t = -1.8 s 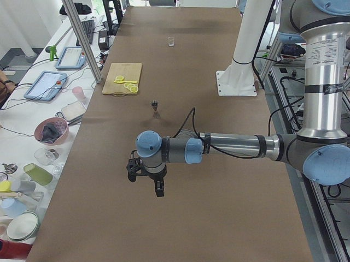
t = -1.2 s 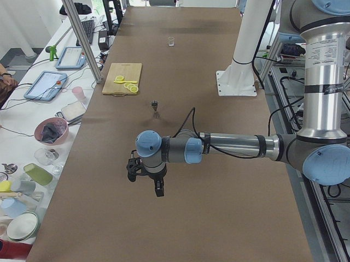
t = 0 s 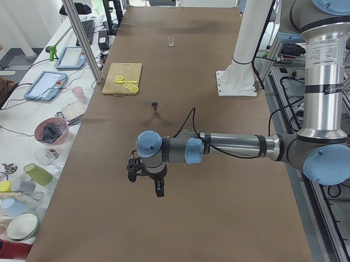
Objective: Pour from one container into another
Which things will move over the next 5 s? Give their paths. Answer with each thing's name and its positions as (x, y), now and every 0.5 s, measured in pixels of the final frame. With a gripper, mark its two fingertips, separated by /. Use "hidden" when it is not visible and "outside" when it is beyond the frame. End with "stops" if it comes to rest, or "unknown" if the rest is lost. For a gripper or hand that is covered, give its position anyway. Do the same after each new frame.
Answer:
robot's left gripper: (162, 193)/(161, 173) (162, 192)/(161, 173) (161, 192)/(160, 173) (160, 192)/(159, 172) (159, 192)/(158, 172) (158, 192)/(157, 173) (148, 186)/(148, 168) (131, 163)/(129, 146) (130, 137)/(127, 121) (137, 112)/(134, 100) (154, 96)/(150, 85)
robot's right gripper: (176, 5)/(177, 0) (175, 3)/outside (177, 3)/outside (180, 3)/outside (179, 4)/outside (178, 5)/(176, 1) (178, 6)/(175, 2) (178, 9)/(174, 5) (179, 12)/(175, 8) (180, 16)/(176, 13) (182, 21)/(176, 17)

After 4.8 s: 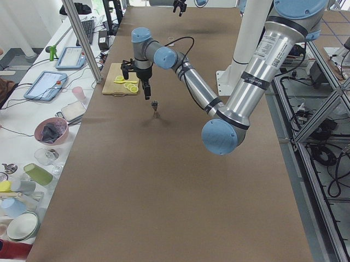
robot's left gripper: (147, 100)/(144, 89) (163, 91)/(158, 81) (173, 95)/(169, 85) (174, 97)/(172, 87) (168, 97)/(166, 88) (170, 98)/(169, 90) (174, 102)/(172, 93) (170, 108)/(168, 99) (168, 112)/(165, 103) (165, 111)/(163, 102) (162, 113)/(159, 104)
robot's right gripper: (181, 19)/(176, 15) (183, 24)/(177, 21) (182, 29)/(175, 26) (180, 34)/(172, 31) (180, 37)/(171, 34) stops

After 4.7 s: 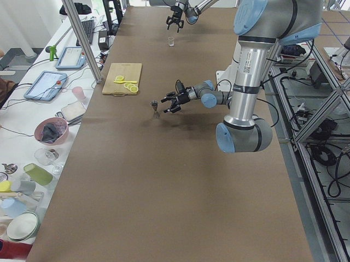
robot's left gripper: (164, 112)/(162, 102) (160, 114)/(158, 104) (158, 113)/(156, 104) (156, 113)/(154, 104) (155, 115)/(152, 106) (155, 116)/(152, 108) (155, 117)/(152, 109) (155, 117)/(152, 109) (154, 116)/(152, 109) stops
robot's right gripper: (179, 35)/(170, 32) (181, 38)/(172, 36) (182, 40)/(172, 38) (179, 41)/(170, 40) (178, 42)/(169, 41) (177, 42)/(168, 41) (176, 43)/(167, 41) (177, 44)/(168, 43) (177, 45)/(168, 44) stops

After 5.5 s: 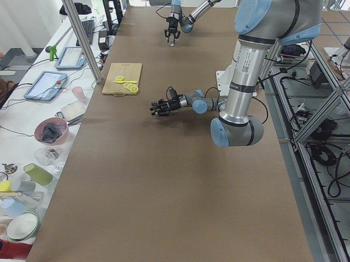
steel jigger: (155, 109) (154, 108) (152, 106) (151, 105) (152, 96) (154, 87) (157, 77) (163, 68) (167, 62) (168, 58) (170, 53)
small clear glass cup: (171, 41) (168, 40) (165, 38) (160, 34) (163, 35) (166, 35) (168, 35) stops
robot's left gripper: (152, 114)/(151, 110) (151, 113)/(150, 111) (148, 110)/(148, 108) (147, 109)/(146, 107) (145, 97)/(144, 95) (149, 89)/(149, 87) (154, 78)/(155, 76) (160, 70)/(162, 68) (167, 62)/(169, 60) (169, 56)/(172, 55) (168, 54)/(170, 54)
robot's right gripper: (175, 46)/(170, 45) (172, 44)/(167, 43) (169, 43)/(163, 42) (163, 40)/(158, 38) (163, 40)/(158, 38) (169, 42)/(163, 40) (174, 43)/(168, 41) (173, 39)/(167, 38) (172, 37)/(166, 36) (172, 37)/(166, 37) (172, 39)/(166, 39)

